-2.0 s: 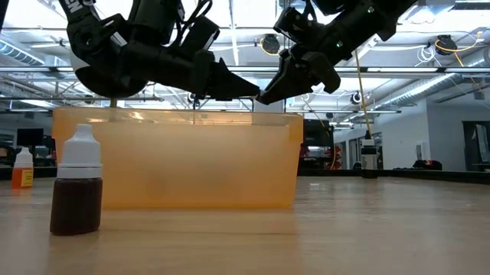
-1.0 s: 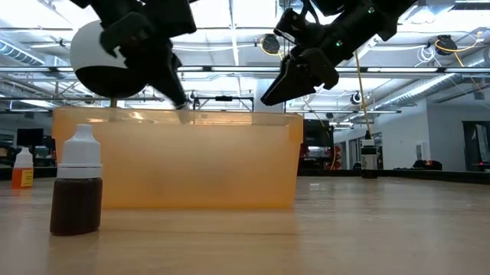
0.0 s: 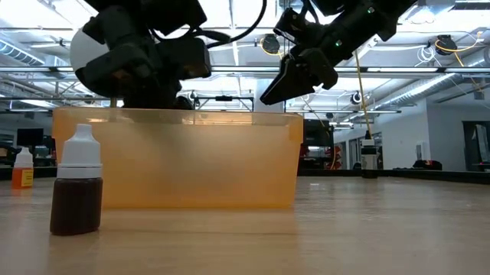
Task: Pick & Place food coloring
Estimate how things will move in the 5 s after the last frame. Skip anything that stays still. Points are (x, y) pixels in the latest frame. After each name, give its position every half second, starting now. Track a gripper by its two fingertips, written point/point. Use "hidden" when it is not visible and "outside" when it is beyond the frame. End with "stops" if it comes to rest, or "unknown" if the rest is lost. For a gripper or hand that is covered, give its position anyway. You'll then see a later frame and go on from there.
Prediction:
robot's left gripper: (183, 155)/(180, 154) (189, 153)/(179, 148) (201, 86)/(190, 73) (179, 41)/(166, 28) (173, 50)/(164, 39) stops
robot's right gripper: (262, 103)/(261, 100) (262, 103)/(261, 100) (267, 87)/(266, 85) (414, 42)/(406, 64) outside outside outside outside outside outside outside

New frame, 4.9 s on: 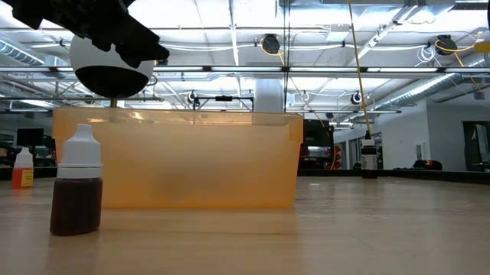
blue food coloring bottle: hidden hidden hidden hidden (393, 96) (454, 173) stops
robot's left gripper: (171, 53)/(162, 41) (171, 53)/(162, 41) (171, 53)/(163, 40) (184, 68)/(180, 59) (207, 70)/(206, 60) (211, 75)/(211, 65) (211, 76)/(211, 67) (211, 77)/(210, 68) (209, 80)/(209, 72) (207, 86)/(206, 78) (207, 86)/(206, 78)
robot's right gripper: outside outside outside (426, 135)/(424, 137) (349, 60)/(349, 60) (368, 77)/(367, 78) (452, 126)/(442, 133) (429, 114)/(423, 117) (445, 143)/(437, 144) (453, 141)/(436, 144) (459, 161)/(444, 161)

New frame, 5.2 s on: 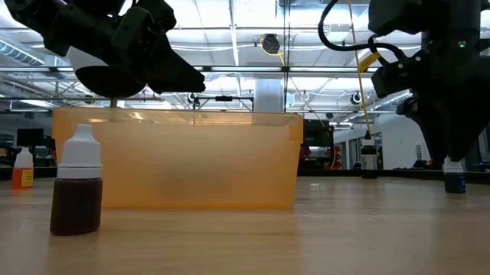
blue food coloring bottle: (454, 173) (454, 173) (453, 173) (453, 173) (357, 91) (260, 95) hidden hidden hidden hidden hidden
robot's left gripper: (207, 86)/(206, 78) (207, 87)/(206, 79) (206, 87)/(205, 79) (206, 87)/(205, 79) (207, 86)/(206, 78) (207, 86)/(207, 81) (199, 83)/(199, 77) (198, 85)/(197, 80) (194, 92)/(193, 86) (194, 91)/(191, 84) (196, 86)/(193, 81)
robot's right gripper: (454, 161)/(439, 161) (457, 170)/(444, 169) (460, 170)/(450, 170) (457, 170)/(452, 169) (363, 93)/(359, 94) (269, 94)/(266, 95) (256, 164)/(252, 163) (257, 165)/(248, 164) (352, 65)/(345, 78) outside outside

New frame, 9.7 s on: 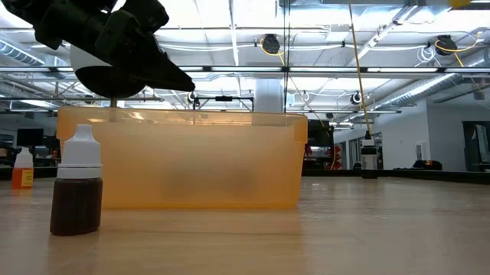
purple food coloring bottle: hidden hidden hidden hidden hidden hidden hidden hidden hidden (438, 176) (403, 174)
robot's right gripper: outside outside outside outside outside outside outside outside outside (454, 146)/(441, 143) (422, 152)/(417, 143)

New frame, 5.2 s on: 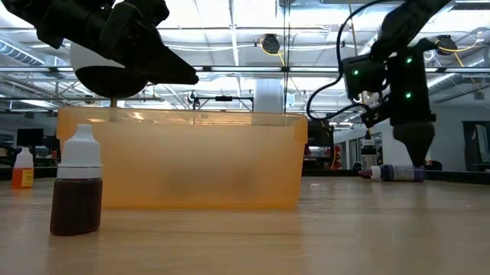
black food coloring bottle: (369, 157) (369, 157) (369, 157) (369, 157) (368, 157) (368, 157) (370, 157) (370, 157) (359, 149) (344, 137) (306, 105)
robot's right gripper: (421, 163)/(419, 154) (390, 159)/(393, 153) (376, 153)/(383, 149) (364, 138)/(374, 135) (356, 146)/(366, 144) (358, 145)/(368, 143) (363, 142)/(370, 141) (364, 143)/(371, 141) (366, 143)/(371, 142) (351, 134)/(355, 133) (307, 71)/(308, 76)

